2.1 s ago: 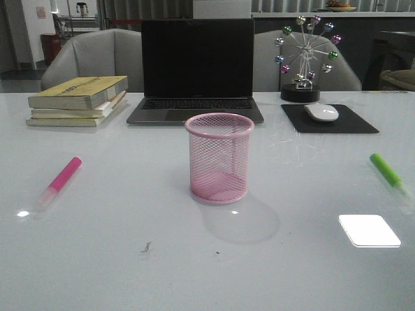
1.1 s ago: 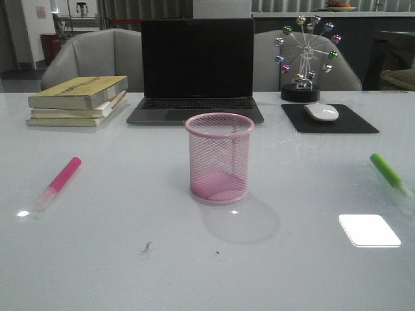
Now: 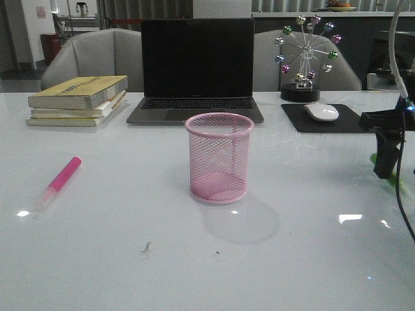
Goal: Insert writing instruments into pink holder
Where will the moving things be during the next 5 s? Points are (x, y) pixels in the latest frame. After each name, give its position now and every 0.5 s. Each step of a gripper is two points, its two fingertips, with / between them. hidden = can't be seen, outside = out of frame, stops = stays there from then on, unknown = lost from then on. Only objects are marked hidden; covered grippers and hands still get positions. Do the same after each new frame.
green highlighter pen: (391, 176) (398, 172) (344, 126) (289, 80) (248, 64) (227, 93) (217, 138) (222, 145) stops
robot's left gripper: outside outside outside outside outside outside outside outside outside outside/(21, 49) (42, 109)/(68, 108)
robot's right gripper: (394, 185)/outside (399, 191)/outside (364, 143)/(382, 144) (288, 29)/(306, 30) (227, 60)/(245, 60) (218, 101)/(235, 100) (225, 72)/(255, 72) outside outside outside outside

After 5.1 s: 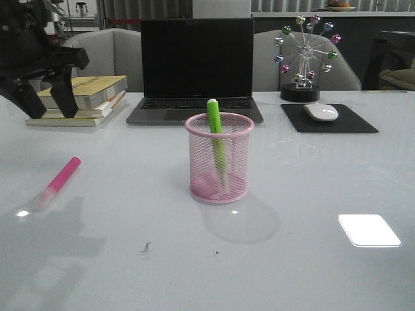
pink highlighter pen: (58, 183) (58, 183) (58, 184) (73, 179) (99, 68) (164, 6) (209, 21) (221, 57) (227, 81) (227, 99) (228, 145)
robot's left gripper: (45, 116)/(71, 115) (55, 169)/(80, 168) (58, 184)/(81, 183) (74, 181)/(86, 182) (98, 51)/(110, 51) outside outside (229, 57)/(244, 56) (230, 80)/(245, 80) (230, 81)/(245, 81) (230, 75)/(257, 75)

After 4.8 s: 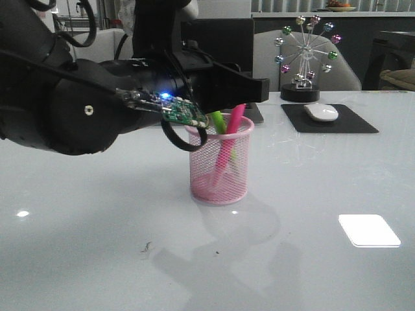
green highlighter pen: (226, 139) (215, 141) stops
robot's left gripper: (227, 81)/(253, 81) (201, 21)/(229, 18) outside outside outside outside stops

